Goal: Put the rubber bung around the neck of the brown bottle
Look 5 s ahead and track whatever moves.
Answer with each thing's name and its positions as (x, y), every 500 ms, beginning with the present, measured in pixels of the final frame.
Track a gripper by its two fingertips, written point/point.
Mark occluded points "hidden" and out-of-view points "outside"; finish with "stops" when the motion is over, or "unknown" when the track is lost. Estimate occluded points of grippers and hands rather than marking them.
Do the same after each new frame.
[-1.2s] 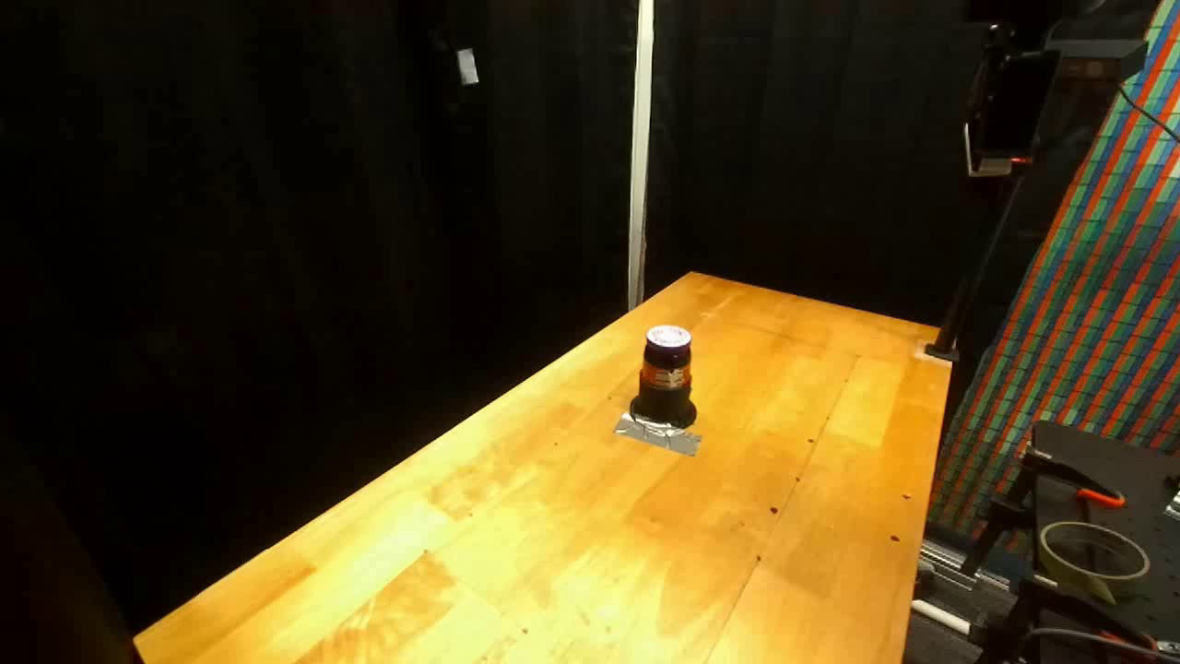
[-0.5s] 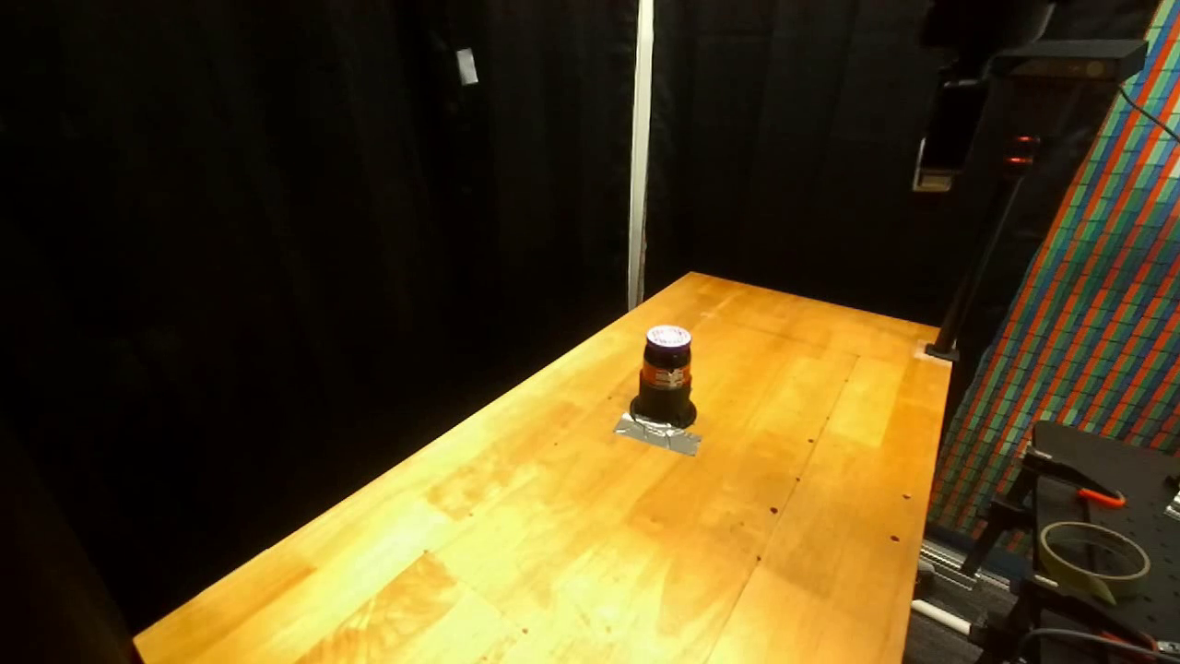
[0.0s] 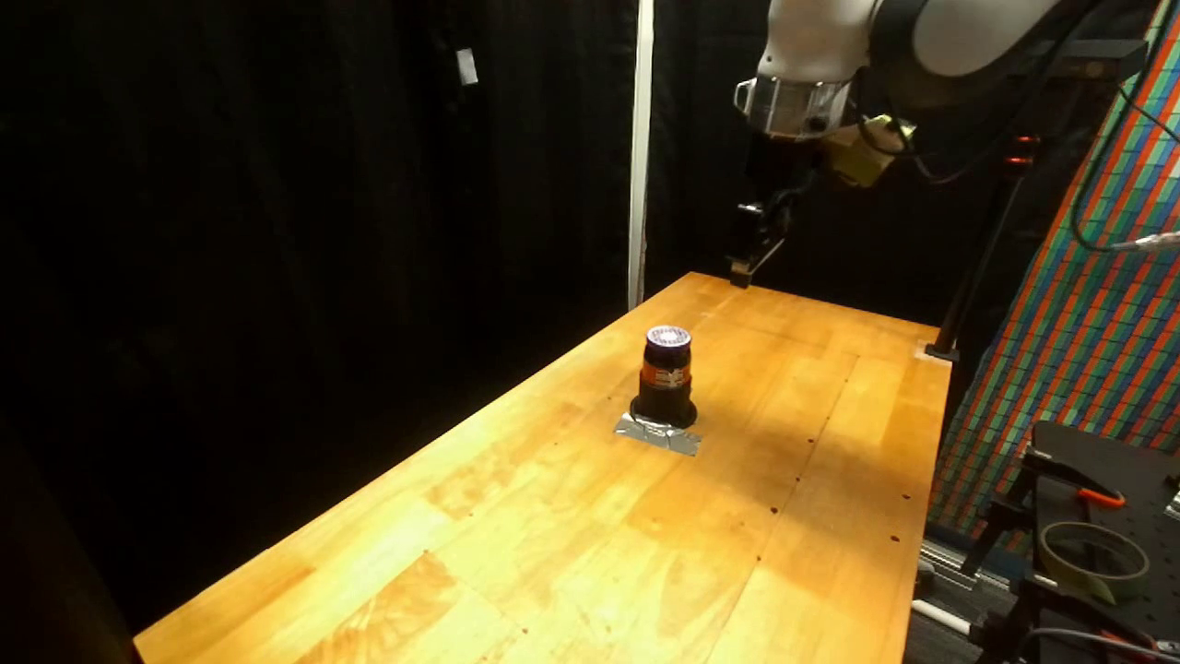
thin rubber band: (758, 258) (680, 291) (638, 321) (645, 330) (649, 336) (654, 342) (666, 349) (684, 358) stops
gripper: (768, 254)/(740, 283) (694, 295)/(661, 315) (655, 319)/(620, 338) (658, 326)/(626, 349) (666, 332)/(638, 358) (669, 338)/(640, 364) (677, 345)/(649, 373) (722, 358)/(695, 393) (730, 364)/(711, 391) (722, 368)/(718, 374) (704, 355)/(699, 364)

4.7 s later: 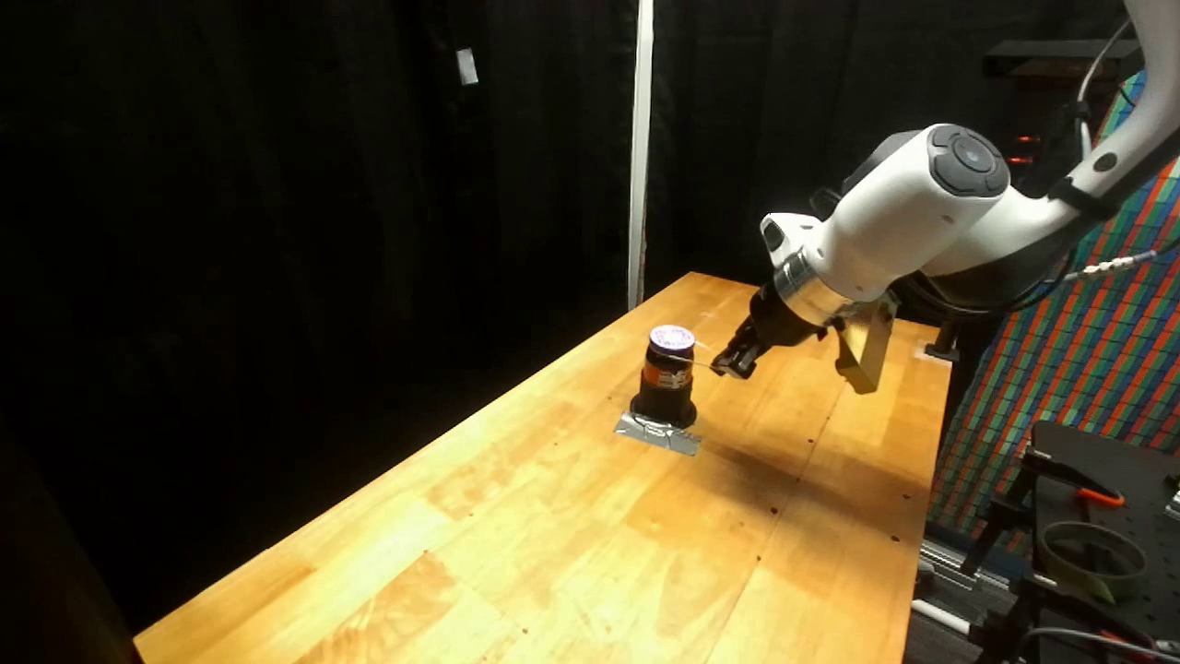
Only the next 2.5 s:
gripper: (717, 367)/(714, 372) (702, 358)/(697, 367) (724, 387)/(720, 396) (728, 376)/(722, 385) (737, 367)/(726, 387) (767, 293)/(738, 340)

